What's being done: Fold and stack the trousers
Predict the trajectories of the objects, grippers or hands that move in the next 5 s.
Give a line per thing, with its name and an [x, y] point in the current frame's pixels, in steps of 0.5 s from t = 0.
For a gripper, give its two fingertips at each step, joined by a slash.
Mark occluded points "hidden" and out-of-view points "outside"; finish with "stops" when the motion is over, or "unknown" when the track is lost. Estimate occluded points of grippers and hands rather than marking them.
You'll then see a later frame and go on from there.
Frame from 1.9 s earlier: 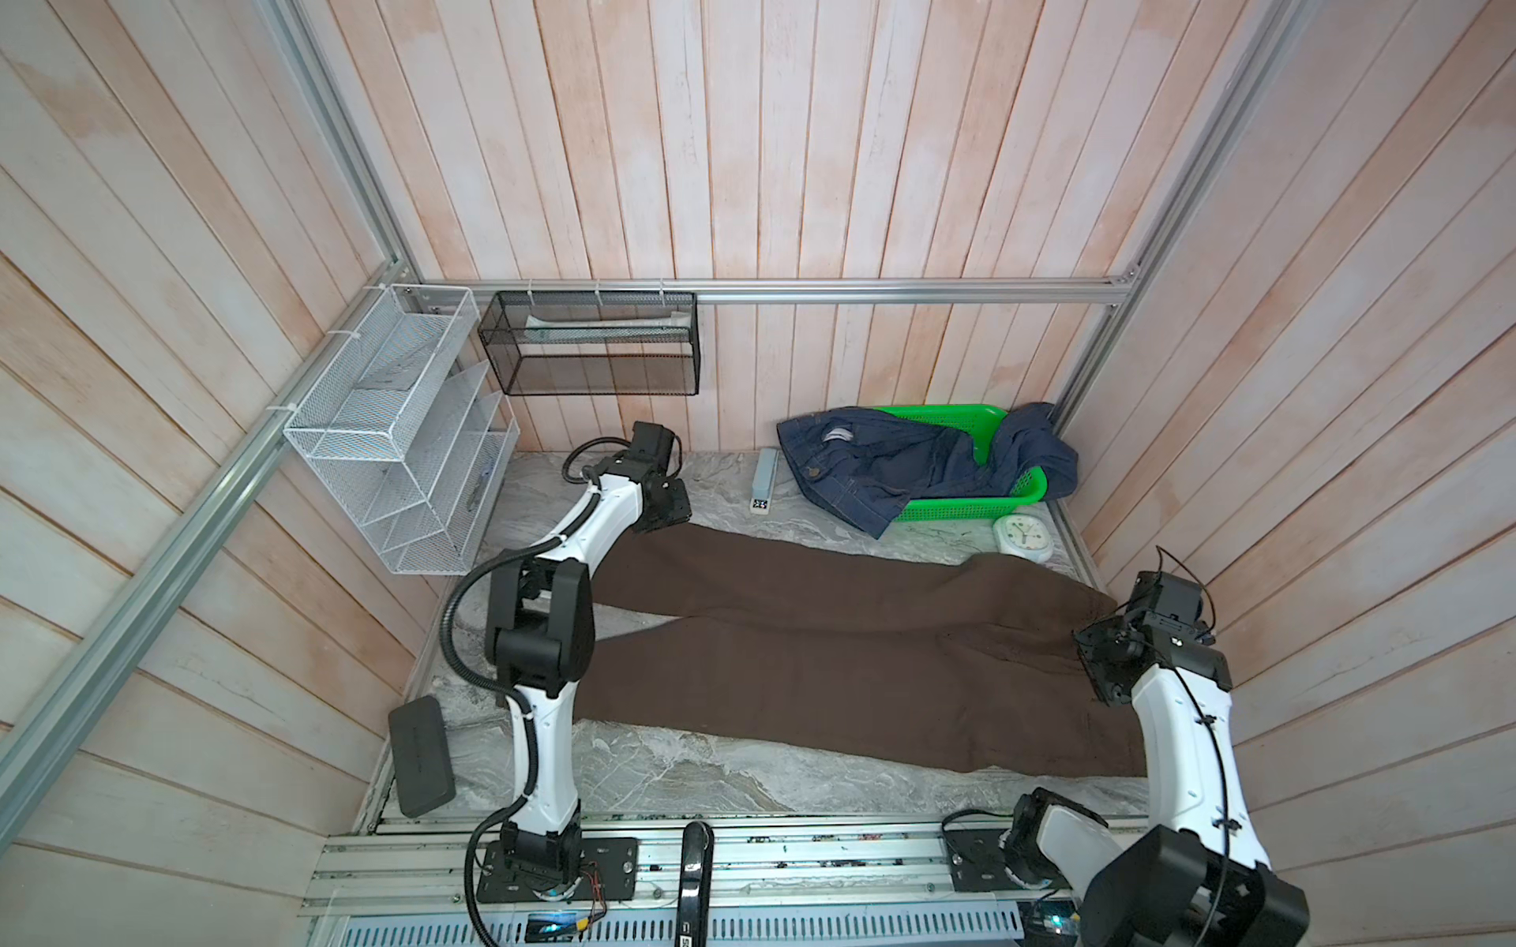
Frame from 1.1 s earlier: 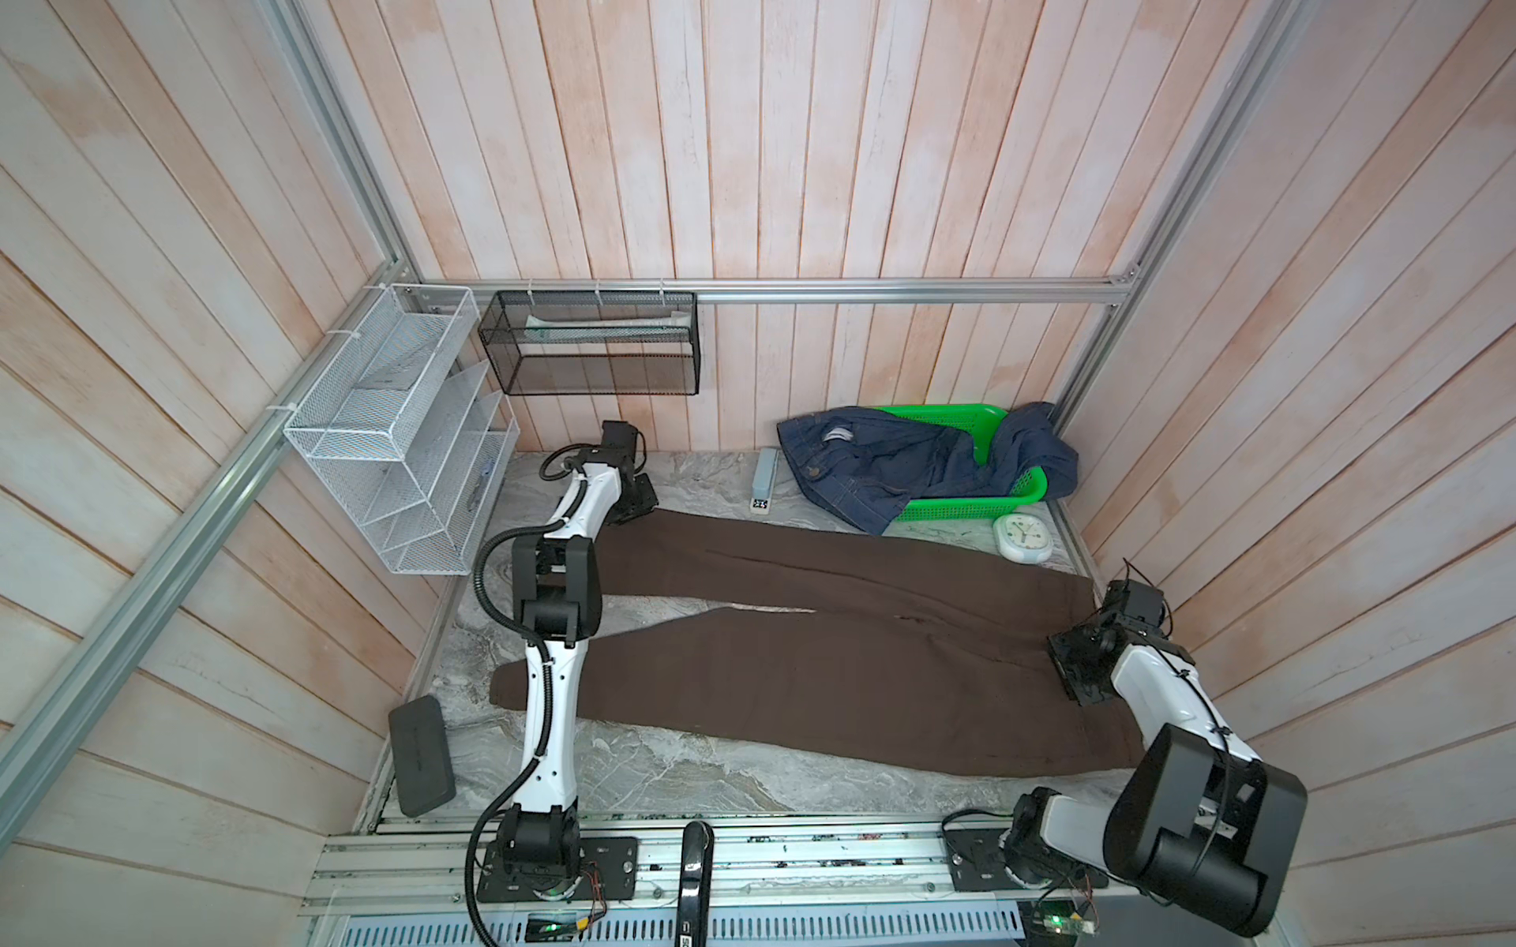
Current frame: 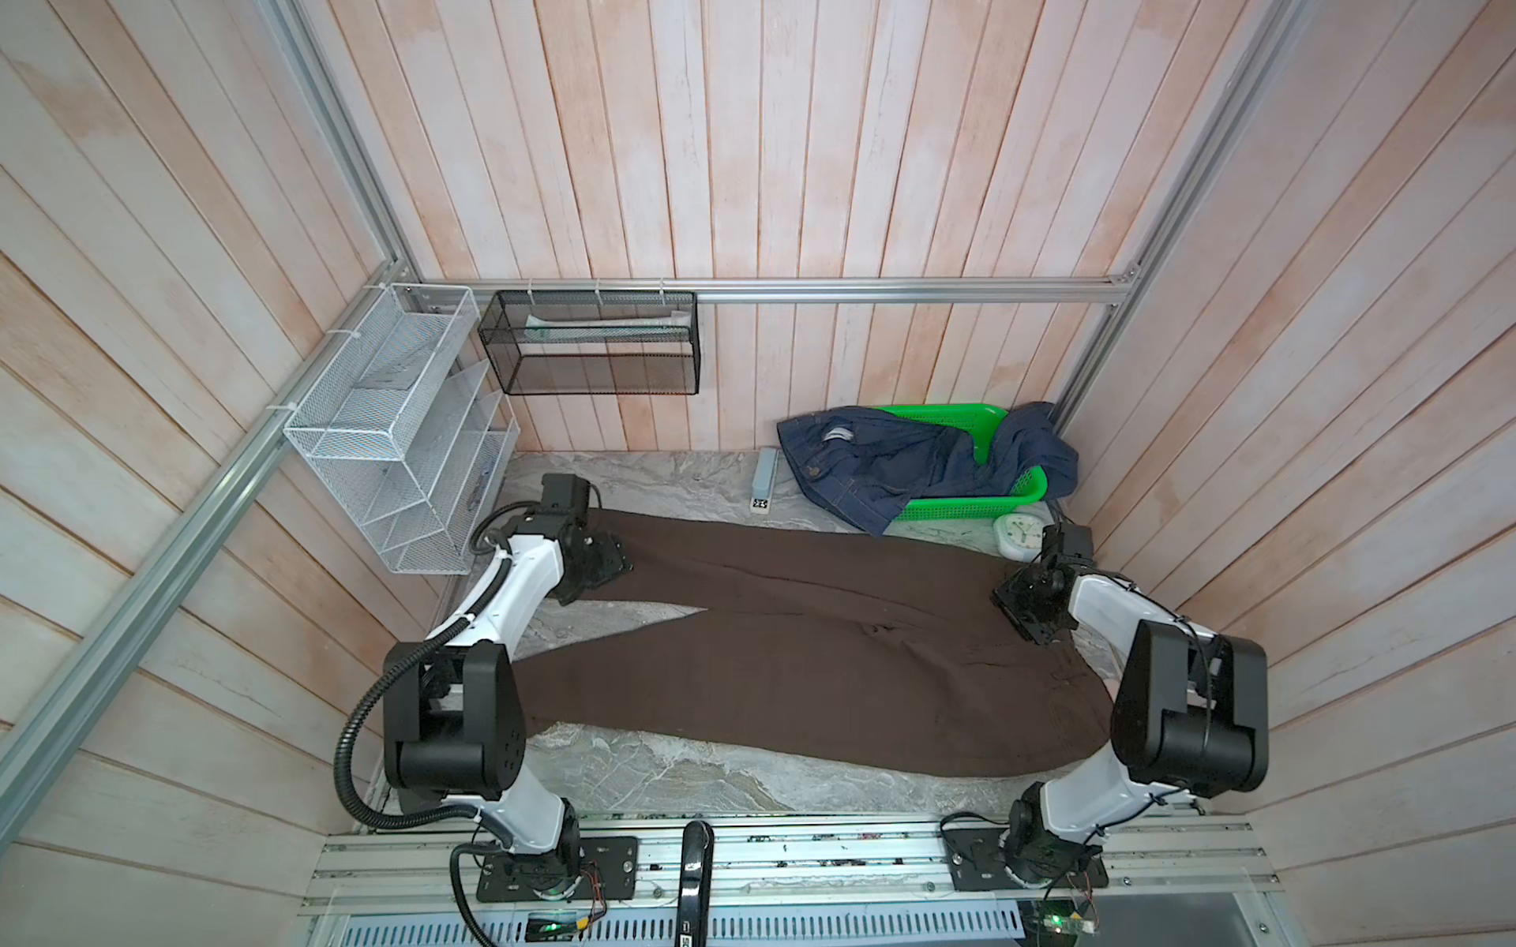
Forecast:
robot's left gripper: [586, 586]/[626, 565] [553, 642]/[589, 612] [532, 664]/[575, 628] [547, 683]/[571, 662] [577, 661]/[588, 654] [564, 657]/[605, 637] [596, 654]/[596, 654] [707, 632]/[727, 629] [527, 677]/[572, 630] [493, 712]/[522, 656] [476, 727]/[507, 675]
robot's right gripper: [997, 603]/[1011, 621] [1023, 604]/[1038, 621] [1012, 567]/[1037, 590] [979, 559]/[1006, 581] [984, 561]/[1011, 584] [983, 567]/[1010, 590] stops

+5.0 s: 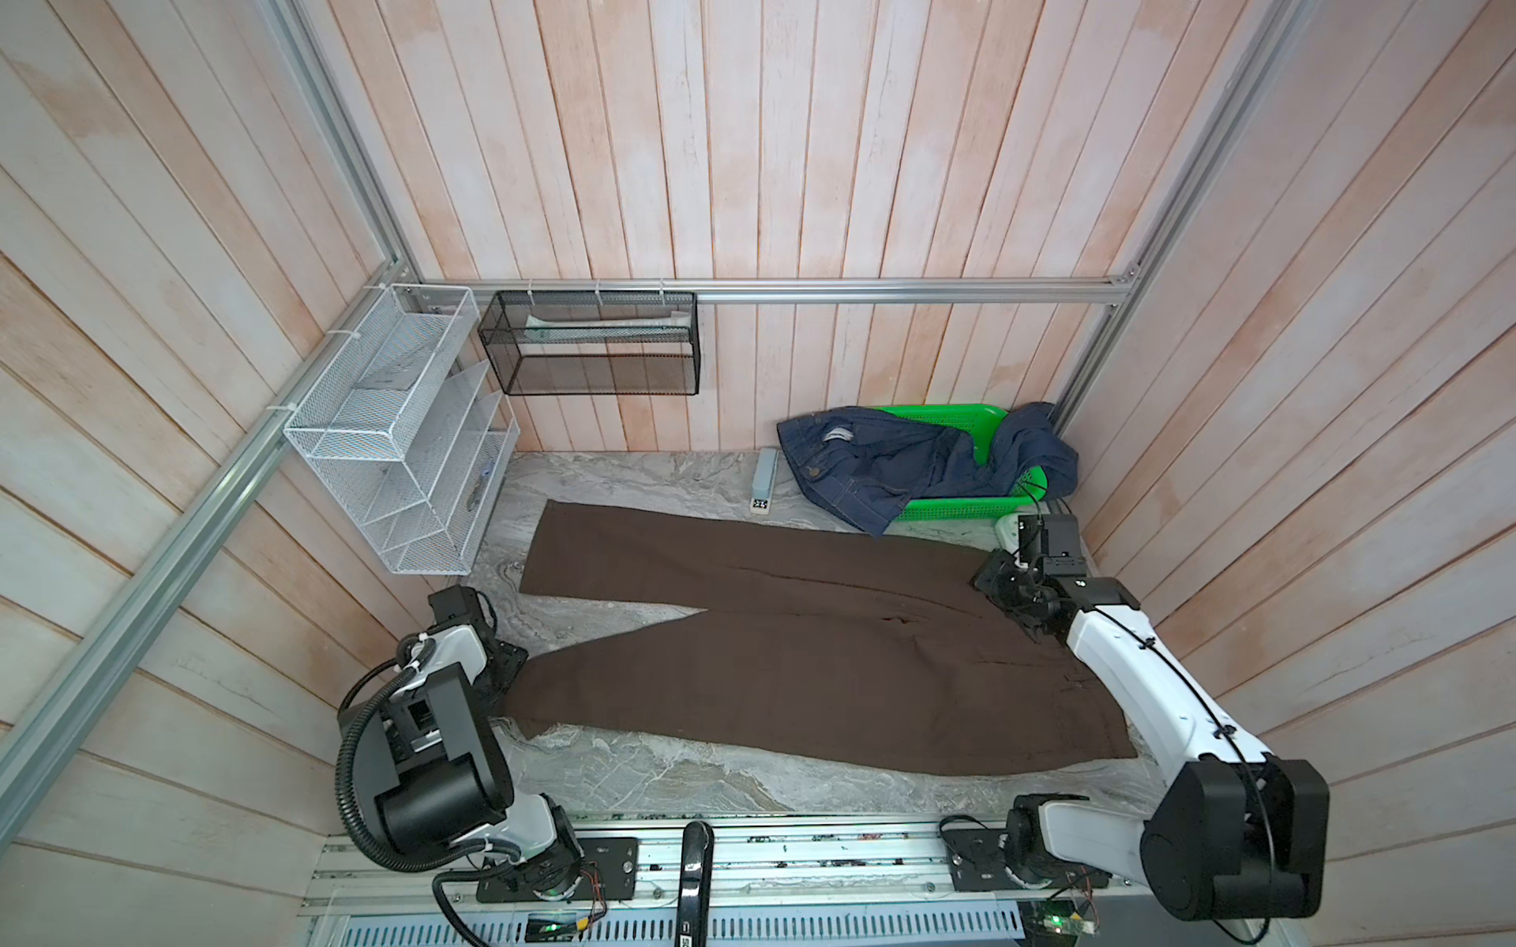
brown trousers: [838, 646] [838, 646] [865, 641] [882, 640] stops
robot's left gripper: [476, 727]/[507, 675] [506, 674]/[507, 673] [731, 596]/[733, 596] [934, 650]/[957, 659] [858, 656]/[905, 662] [852, 719]/[881, 710] [867, 744]/[890, 736] [885, 734]/[885, 734] [864, 559]/[865, 559] [907, 559]/[914, 566] [897, 627]/[928, 652]
robot's right gripper: [978, 572]/[1005, 593] [977, 571]/[1004, 592] [977, 571]/[1004, 592] [1032, 564]/[1060, 589] [1035, 569]/[1064, 597] [1030, 578]/[1057, 605] [1031, 579]/[1058, 605] [1028, 581]/[1056, 607] [987, 579]/[1009, 597] [967, 586]/[992, 600] [996, 573]/[1026, 590]

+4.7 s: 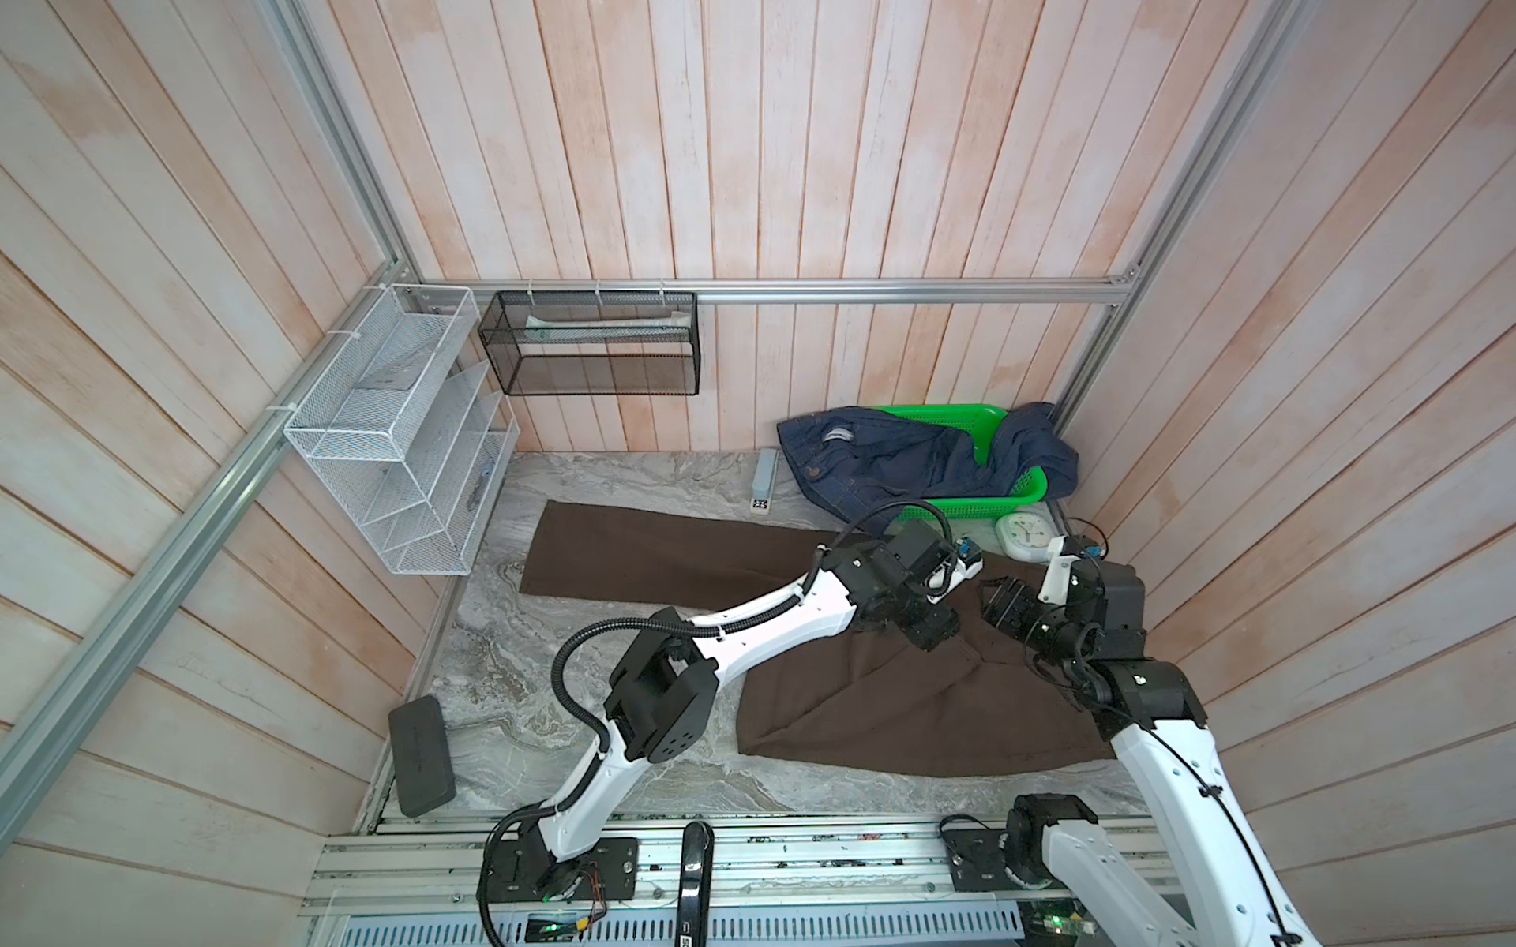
robot's left gripper: [927, 601]/[954, 629] [894, 630]/[929, 654] [891, 632]/[923, 648] [900, 644]/[934, 659] [920, 633]/[955, 648] [922, 660]/[952, 671] [971, 741]/[1003, 758] [951, 640]/[987, 649] [954, 703]/[990, 711] [960, 681]/[1001, 687] [960, 677]/[989, 679]
robot's right gripper: [981, 584]/[1009, 600] [1000, 574]/[1031, 591] [1008, 571]/[1039, 588] [1009, 569]/[1040, 586] [1012, 565]/[1043, 583] [1012, 565]/[1043, 583] [1017, 567]/[1048, 585] [1033, 555]/[1065, 574] stops

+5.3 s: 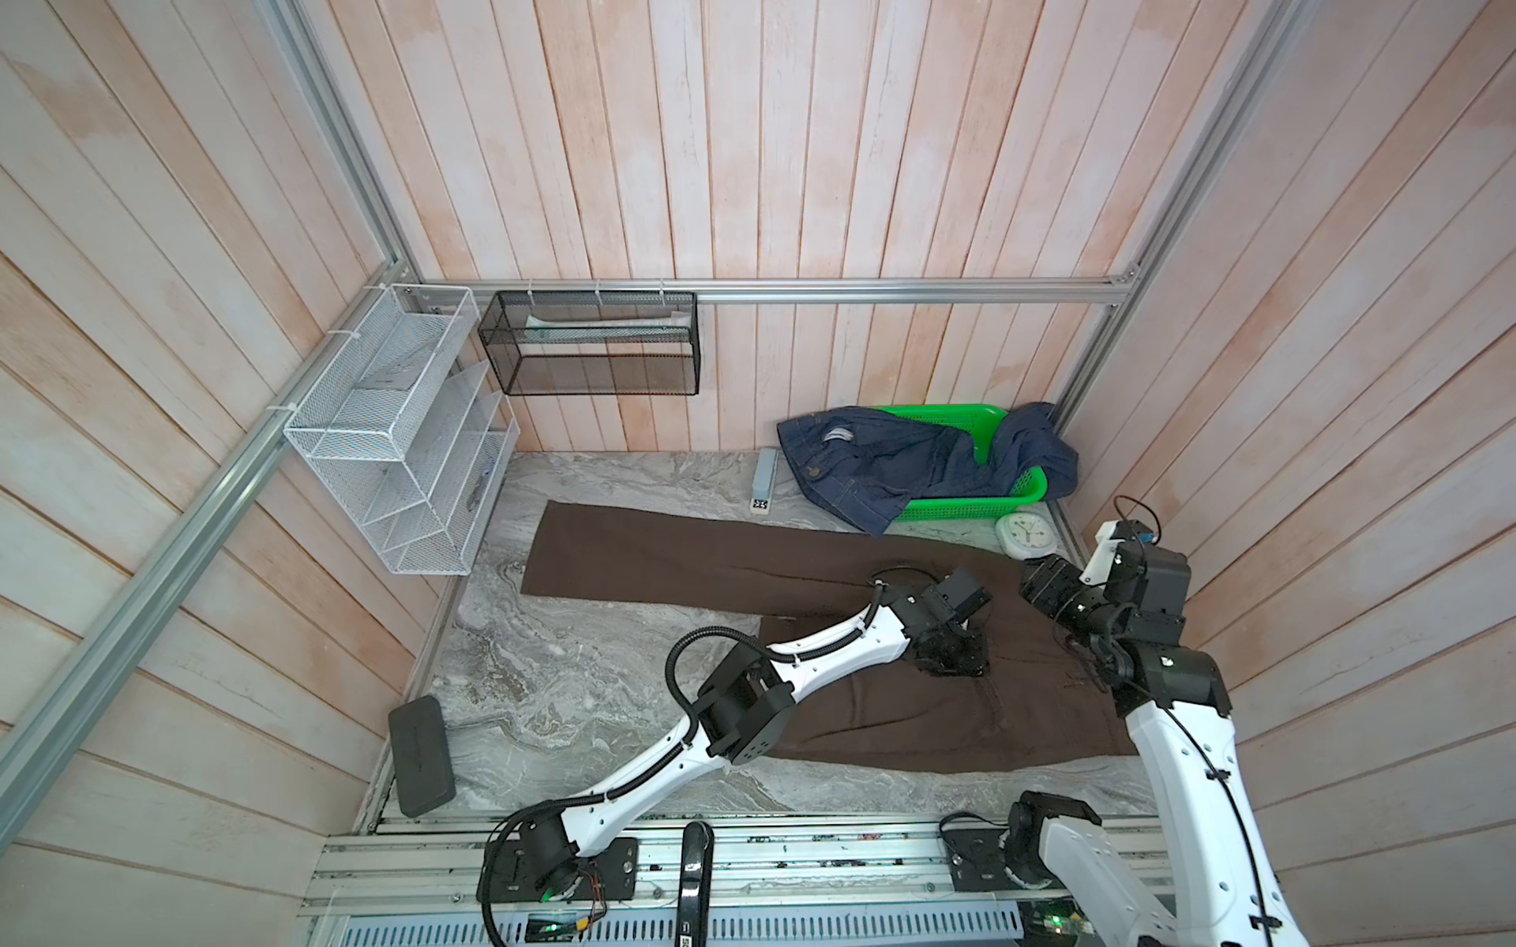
brown trousers: [884, 637] [884, 637] [869, 629] [853, 623] stops
robot's left gripper: [965, 670]/[987, 671] [964, 667]/[964, 667] [922, 651]/[922, 651] [876, 645]/[901, 641] [827, 619]/[852, 612] [777, 597]/[804, 587] [790, 616]/[818, 608] [790, 616]/[818, 608] [789, 615]/[817, 606] [763, 603]/[791, 593] [750, 609]/[778, 598]
robot's right gripper: [1025, 563]/[1054, 583] [1015, 592]/[1041, 614] [967, 650]/[991, 674] [934, 655]/[957, 676] [897, 636]/[897, 636] [852, 610]/[868, 616] [915, 645]/[941, 659] [922, 655]/[955, 671] [927, 677]/[940, 684] [838, 639]/[838, 639] [800, 618]/[831, 621]

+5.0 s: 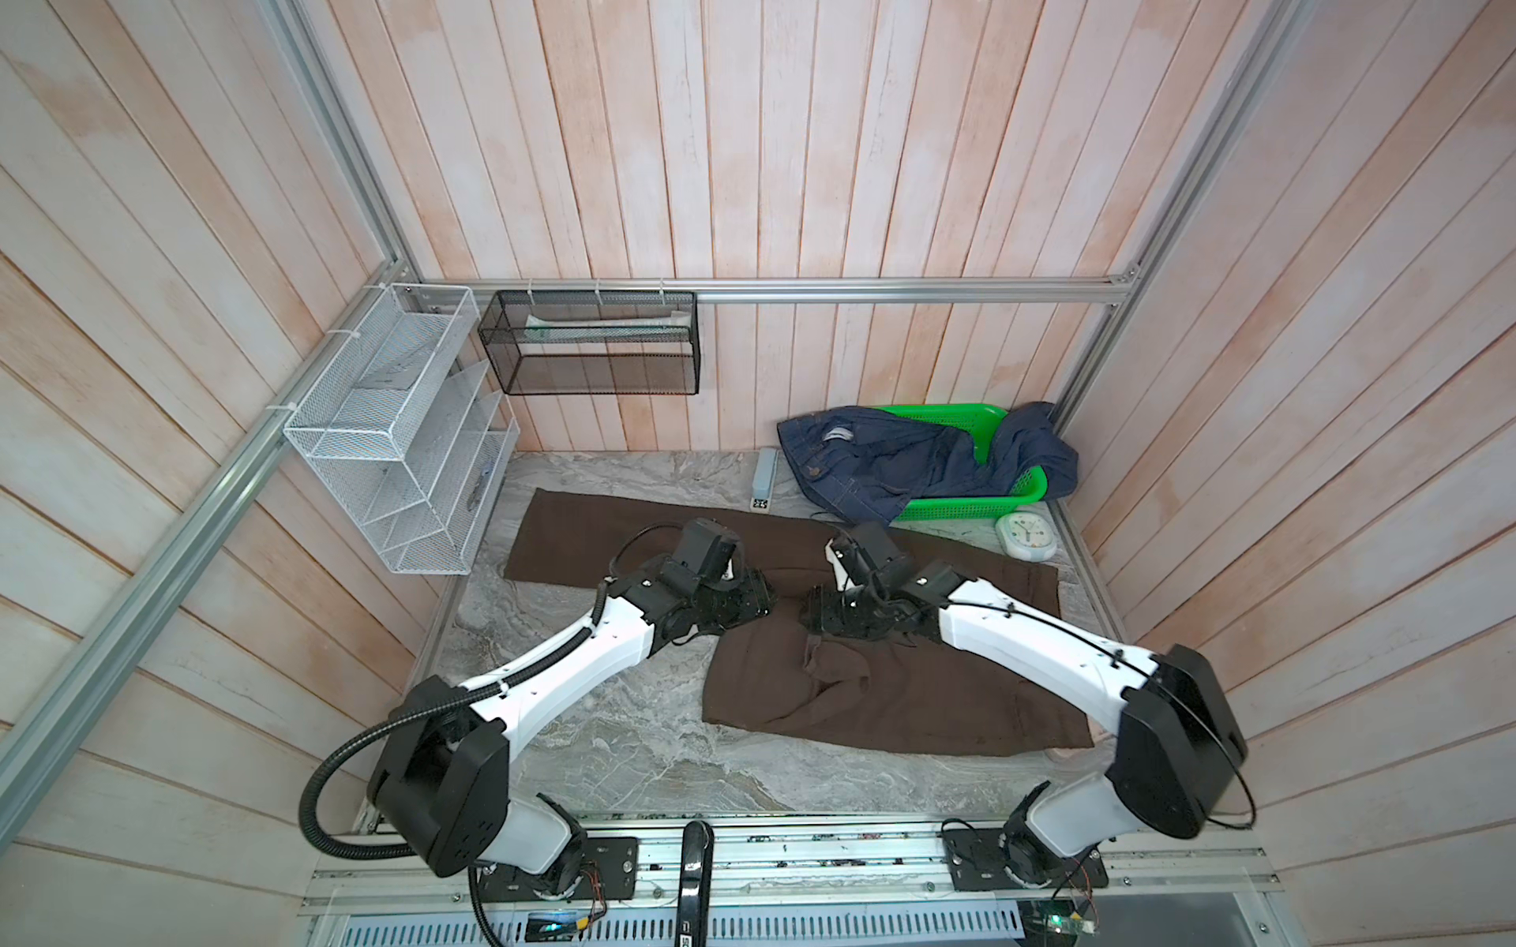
brown trousers: [853, 623] [853, 623] [853, 623] [836, 625] [811, 627] [802, 626] stops
robot's left gripper: [750, 609]/[778, 598] [816, 623]/[850, 616] [818, 622]/[833, 621] [747, 589]/[748, 589] [550, 613]/[551, 613] [491, 611]/[491, 611] [489, 603]/[502, 599] [505, 586]/[540, 572] [566, 659]/[591, 641] [536, 645]/[564, 622] [560, 555]/[589, 534]
robot's right gripper: [800, 618]/[831, 621] [890, 607]/[919, 618] [910, 603]/[939, 615] [924, 602]/[954, 616] [936, 618]/[966, 635] [939, 655]/[972, 674] [952, 666]/[988, 686] [965, 661]/[1002, 683] [954, 671]/[989, 693] [958, 646]/[993, 669] [1050, 541]/[1078, 567]

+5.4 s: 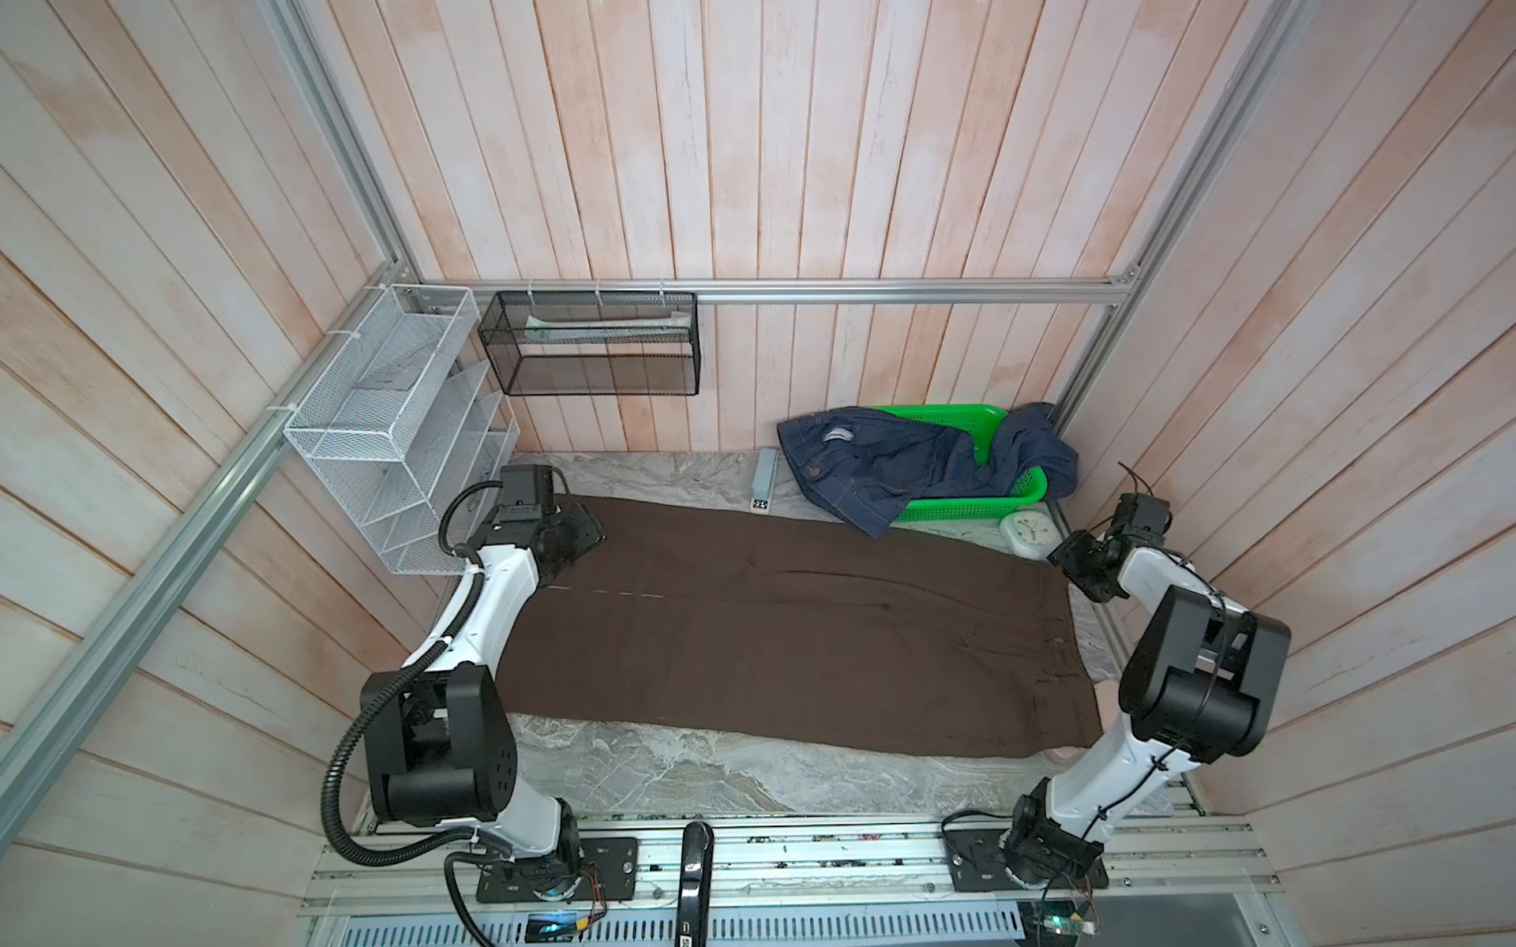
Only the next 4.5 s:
robot's left gripper: [570, 546]/[599, 527] [580, 546]/[607, 527] [582, 548]/[609, 529] [582, 548]/[609, 529] [581, 548]/[609, 529] [555, 521]/[583, 502] [535, 502]/[562, 479] [539, 480]/[567, 459] [545, 487]/[576, 473] [540, 499]/[570, 485]
robot's right gripper: [1054, 553]/[1077, 575] [1058, 560]/[1080, 578] [1050, 557]/[1069, 573] [1041, 555]/[1051, 562] [1050, 538]/[1050, 538] [1060, 507]/[1060, 507] [1086, 521]/[1086, 521] [1075, 519]/[1075, 519] [1065, 510]/[1065, 511] [1051, 507]/[1051, 507]

